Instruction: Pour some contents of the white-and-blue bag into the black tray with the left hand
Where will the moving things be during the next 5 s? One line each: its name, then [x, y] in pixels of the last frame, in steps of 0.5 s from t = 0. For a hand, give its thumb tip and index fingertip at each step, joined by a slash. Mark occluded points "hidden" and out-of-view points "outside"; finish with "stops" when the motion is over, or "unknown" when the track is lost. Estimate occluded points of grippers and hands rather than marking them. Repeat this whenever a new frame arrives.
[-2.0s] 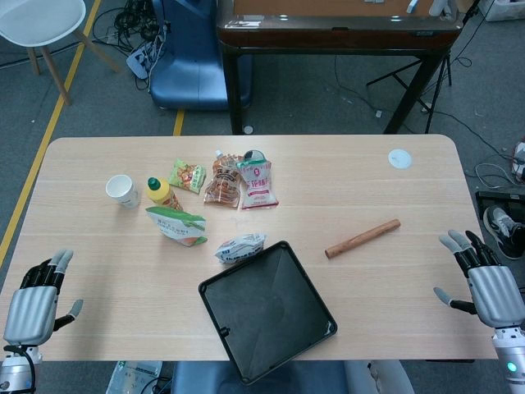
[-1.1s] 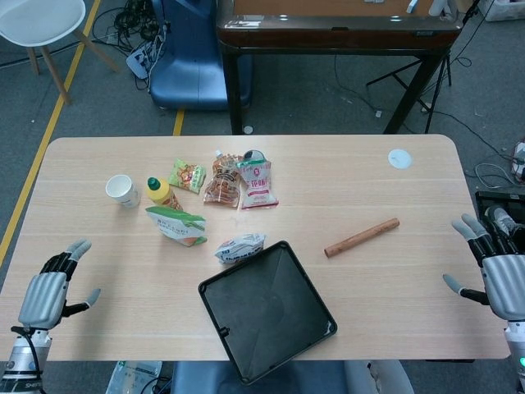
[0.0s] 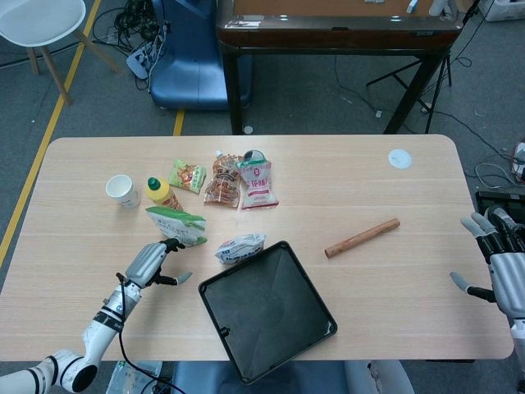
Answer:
white-and-blue bag: [241, 249] [241, 249] [241, 249] [242, 250] [242, 250] [240, 250] [239, 246] [234, 245] [226, 259] [212, 266] [212, 270]
left hand: [190, 273]/[195, 240] [208, 269]/[212, 236] [223, 269]/[226, 234] [232, 266]/[236, 229] [235, 263]/[240, 227] [237, 261]/[243, 227] [237, 258]/[243, 232] [229, 255]/[238, 230] [215, 265]/[230, 241] [203, 268]/[215, 241] [200, 269]/[205, 245]
right hand: [452, 273]/[462, 219] [455, 275]/[467, 221] [459, 276]/[472, 222] [461, 276]/[474, 222] [463, 276]/[477, 222] [465, 276]/[480, 222] [465, 276]/[480, 222] [464, 277]/[480, 222] [460, 279]/[475, 225] [463, 282]/[480, 227] [466, 283]/[482, 228]

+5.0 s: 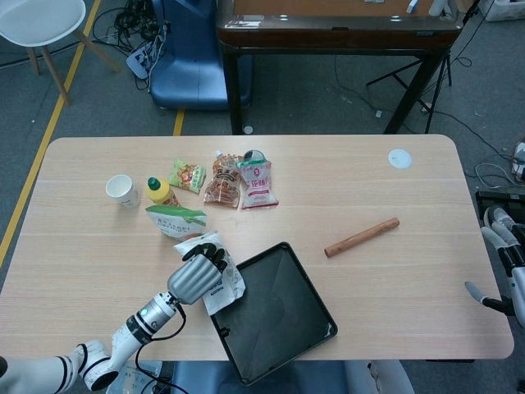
white-and-blue bag: [212, 270] [209, 268] [203, 267] [209, 266] [213, 265] [210, 259] [210, 254] [215, 252] [218, 255] [221, 259] [222, 261]
left hand: [200, 269]/[205, 245] [200, 268]/[201, 248] [197, 267]/[195, 248] [201, 266]/[204, 244] [205, 269]/[217, 243] [202, 270]/[212, 242] [206, 266]/[211, 240] [213, 264]/[216, 238] [217, 268]/[222, 235] [218, 272]/[224, 231] [216, 274]/[222, 229]

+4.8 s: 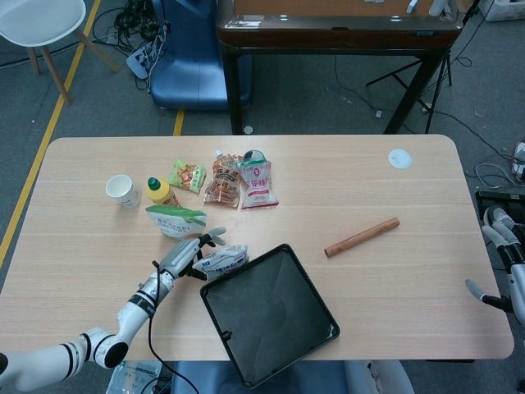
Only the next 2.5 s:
left hand: [218, 274]/[225, 230] [212, 274]/[218, 227] [203, 274]/[209, 222] [172, 269]/[174, 215] [115, 274]/[104, 220] [84, 289]/[66, 240]
right hand: [467, 281]/[483, 227] [463, 279]/[481, 226] [463, 279]/[480, 225] [455, 279]/[468, 225] [436, 281]/[440, 228] [422, 285]/[422, 231]

